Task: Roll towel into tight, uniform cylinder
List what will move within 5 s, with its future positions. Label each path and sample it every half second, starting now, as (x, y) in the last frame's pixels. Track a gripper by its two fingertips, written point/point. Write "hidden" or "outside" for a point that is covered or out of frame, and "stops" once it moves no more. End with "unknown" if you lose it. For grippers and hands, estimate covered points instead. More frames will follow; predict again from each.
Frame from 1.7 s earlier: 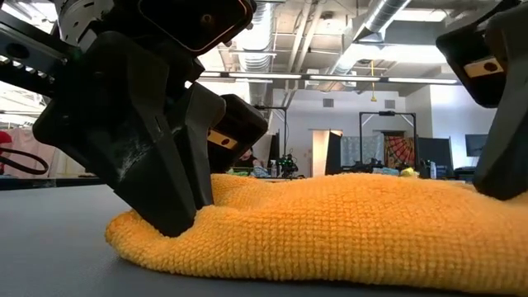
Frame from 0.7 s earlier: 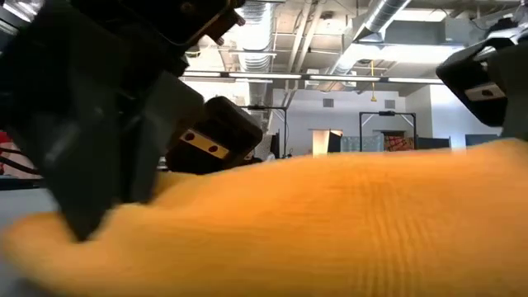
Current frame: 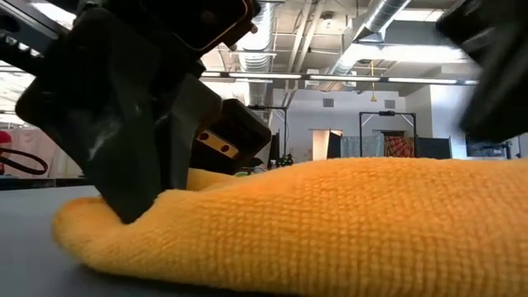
orange towel: (346, 231) (357, 218) (365, 207) (366, 207) (366, 207) (366, 208) (366, 208) (365, 210) (364, 218) (358, 202) (360, 201)
left gripper: (132, 222)/(175, 206) (193, 217)/(221, 203) (241, 213)/(257, 201) (239, 214)/(257, 200) (238, 214)/(256, 200) (235, 214)/(252, 200) (231, 214)/(249, 201) (229, 214)/(247, 201) (229, 212)/(247, 199) (238, 161)/(266, 153) (229, 146)/(269, 143)
right gripper: (483, 139)/(466, 129) (508, 169)/(473, 153) (526, 188)/(473, 170) (392, 163)/(384, 158) (427, 59)/(421, 51) (526, 111)/(526, 103) (486, 126)/(479, 115) (455, 147)/(441, 134) (467, 197)/(449, 187) (474, 233)/(458, 203) (485, 227)/(474, 197)

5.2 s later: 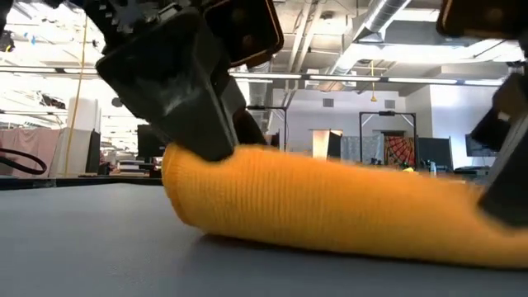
orange towel: (363, 210) (363, 220) (377, 204) (384, 204) (384, 211) (381, 208) (379, 206) (379, 206) (370, 206) (360, 205) (353, 206)
left gripper: (219, 158)/(262, 157) (227, 183)/(244, 178) (209, 190)/(237, 178) (253, 188)/(270, 176) (321, 184)/(318, 176) (319, 193)/(321, 186) (317, 201)/(323, 195) (316, 201)/(323, 195) (306, 199)/(315, 192) (294, 195)/(305, 187) (288, 195)/(300, 186)
right gripper: (491, 216)/(483, 194) (454, 210)/(436, 203) (474, 201)/(452, 194) (476, 198)/(453, 189) (463, 194)/(443, 186) (446, 180)/(429, 171) (431, 164)/(416, 153) (418, 137)/(408, 127) (431, 116)/(422, 106) (450, 97)/(441, 86) (464, 134)/(444, 108)

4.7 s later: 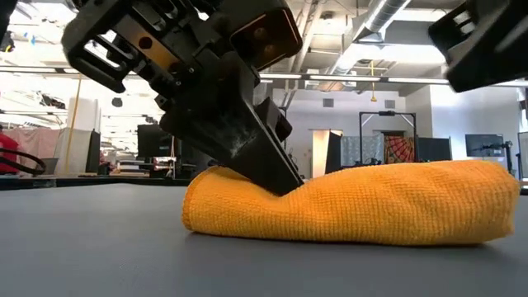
orange towel: (356, 205) (351, 207) (346, 210) (361, 197) (389, 191) (392, 198) (392, 188) (393, 192) (395, 202) (398, 208) (397, 200)
left gripper: (289, 194)/(301, 186) (287, 195)/(300, 187) (286, 196)/(299, 188) (280, 181)/(295, 174) (280, 172)/(293, 164) (296, 136)/(282, 139) (334, 65)/(278, 96) (347, 82)/(299, 106) (337, 166)/(323, 157) (326, 193)/(330, 186) (317, 185)/(323, 180)
right gripper: (458, 90)/(449, 78) (468, 163)/(441, 128) (478, 235)/(434, 178) (456, 196)/(458, 159) (479, 171)/(485, 152) (489, 208)/(479, 197) (490, 211)/(477, 200) (488, 210)/(474, 200) (485, 210)/(471, 201) (477, 193)/(464, 185) (505, 134)/(493, 126)

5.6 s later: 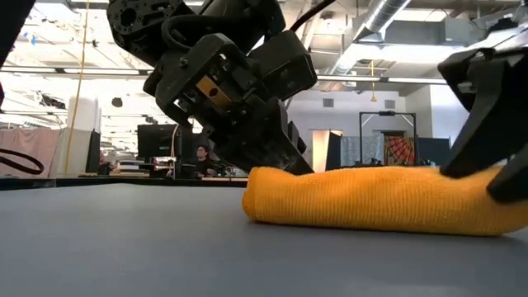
orange towel: (390, 199) (379, 194) (368, 189) (360, 186) (356, 185) (359, 195) (364, 189) (367, 190) (354, 191) (344, 190) (344, 190)
left gripper: (305, 181)/(314, 176) (293, 181)/(308, 173) (281, 181)/(303, 171) (285, 152)/(287, 145) (299, 104)/(264, 105) (312, 165)/(293, 163) (318, 183)/(306, 180) (318, 183)/(306, 180) (294, 180)/(300, 176) (289, 162)/(279, 156) (318, 148)/(271, 141)
right gripper: (493, 195)/(444, 172) (463, 182)/(432, 167) (433, 169)/(420, 161) (420, 171)/(413, 165) (419, 183)/(409, 177) (419, 186)/(408, 180) (409, 163)/(400, 156) (426, 154)/(418, 148) (422, 152)/(415, 144) (412, 139)/(437, 133) (410, 121)/(483, 118)

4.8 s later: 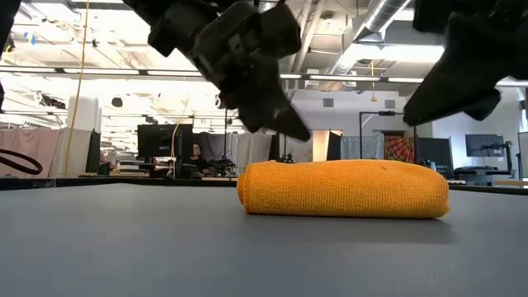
orange towel: (343, 190) (345, 191) (346, 193) (322, 183) (232, 141) (134, 135) (92, 173) (89, 178) stops
left gripper: (308, 138)/(253, 131) (334, 163)/(298, 156) (359, 189)/(342, 181) (337, 182)/(326, 173) (247, 135)/(229, 131) (148, 131)/(125, 134) (105, 166)/(67, 169) (108, 168)/(58, 167) (112, 157)/(77, 158) (116, 145)/(96, 150) (108, 158)/(91, 157)
right gripper: (407, 120)/(480, 118) (416, 121)/(486, 117) (425, 122)/(492, 116) (432, 122)/(498, 116) (431, 119)/(496, 114) (410, 115)/(480, 110) (394, 118)/(466, 113) (385, 123)/(456, 117) (371, 123)/(441, 117) (357, 124)/(426, 118) (358, 123)/(422, 118)

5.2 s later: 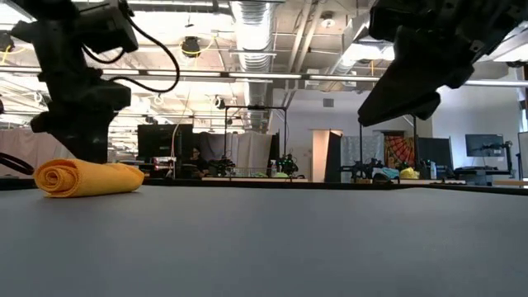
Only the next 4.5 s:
orange towel: (87, 178) (91, 178) (71, 173) (22, 172) (1, 180) (10, 182) stops
left gripper: (102, 170)/(82, 165) (105, 174)/(85, 170) (85, 170)/(63, 167) (31, 164)/(17, 162) (0, 167)/(0, 165) (0, 160)/(0, 157) (47, 146)/(12, 132) (160, 96)/(106, 97) (157, 90)/(111, 113) (144, 94)/(106, 121)
right gripper: (362, 122)/(424, 118) (374, 115)/(436, 114) (384, 110)/(447, 111) (395, 105)/(458, 109) (403, 102)/(467, 108) (403, 102)/(468, 109) (402, 103)/(467, 110) (367, 43)/(421, 59) (385, 66)/(431, 98) (396, 72)/(434, 111)

